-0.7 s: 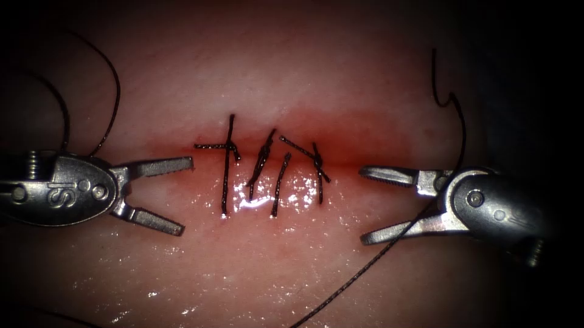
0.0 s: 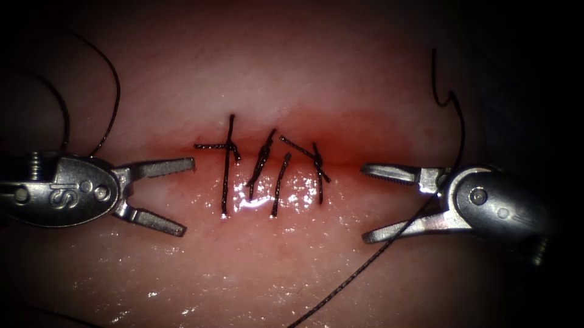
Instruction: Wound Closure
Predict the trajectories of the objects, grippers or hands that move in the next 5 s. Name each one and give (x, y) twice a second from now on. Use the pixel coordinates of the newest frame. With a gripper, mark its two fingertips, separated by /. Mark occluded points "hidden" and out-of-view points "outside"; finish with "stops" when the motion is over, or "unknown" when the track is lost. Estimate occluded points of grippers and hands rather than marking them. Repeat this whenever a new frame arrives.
curved suture needle: (57, 129) (57, 129) (57, 129) (57, 129) (57, 130) (57, 122) (87, 103) (193, 74) (299, 45) (350, 38) (316, 65)
black suture thread: (113, 117) (113, 117) (113, 117) (113, 117) (114, 119) (126, 115) (140, 109) (165, 99) (190, 88) (207, 91) (212, 113)
left gripper: (194, 163)/(184, 232) (142, 158)/(147, 226) (90, 152)/(110, 219) (38, 147)/(73, 212) (47, 159)/(72, 216) (42, 169)/(47, 187) (66, 153)/(74, 172) (171, 116)/(181, 137) (277, 79)/(287, 102) (327, 71)/(338, 95) (293, 107)/(303, 128)
right gripper: (362, 169)/(363, 238) (361, 171)/(362, 240) (359, 173)/(361, 243) (358, 175)/(360, 245) (357, 179)/(359, 249) (357, 179)/(359, 250) (356, 180)/(358, 251) (358, 181)/(359, 252) (359, 182)/(361, 253) (360, 183)/(362, 254) outside

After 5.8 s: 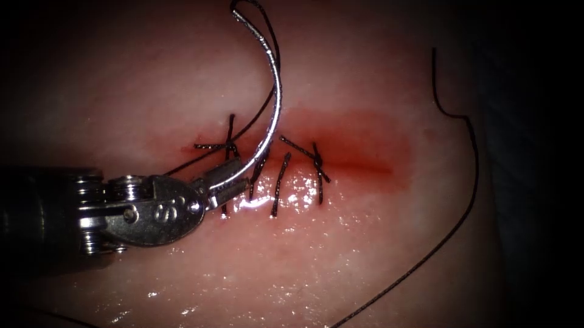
curved suture needle: (263, 108) (281, 114) (283, 116) (290, 114) (298, 115) (305, 112) (307, 112) (309, 110) (324, 112) (354, 118) (369, 142)
black suture thread: (219, 149) (217, 152) (206, 153) (202, 147) (201, 144) (204, 140) (206, 132) (208, 127) (217, 116) (232, 118) (234, 139)
left gripper: (239, 163)/(248, 182) (254, 170)/(264, 190) (252, 170)/(262, 192) (256, 167)/(266, 188) (260, 167)/(270, 191) (265, 168)/(276, 192) (268, 171)/(278, 194) (263, 164)/(283, 208) (237, 146)/(292, 269) (206, 125)/(245, 267) (198, 77)/(198, 212)
right gripper: outside (478, 91)/(453, 160) (395, 62)/(352, 121) (350, 80)/(303, 133) (328, 73)/(279, 123) (326, 67)/(272, 107) (304, 77)/(283, 87) (307, 71)/(286, 81) (327, 59)/(309, 69) (346, 56)/(332, 68) (347, 69)/(339, 87)

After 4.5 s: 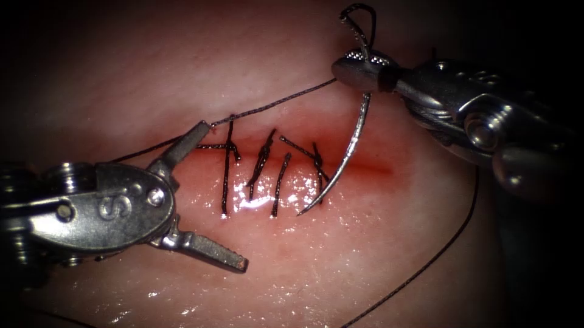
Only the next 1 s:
curved suture needle: (354, 118) (369, 142) (389, 164)
black suture thread: (232, 118) (234, 139) (243, 146)
left gripper: (206, 125)/(245, 267) (198, 77)/(198, 212) (203, 94)/(212, 194)
right gripper: (346, 56)/(332, 68) (347, 69)/(339, 87) (368, 88)/(361, 108)

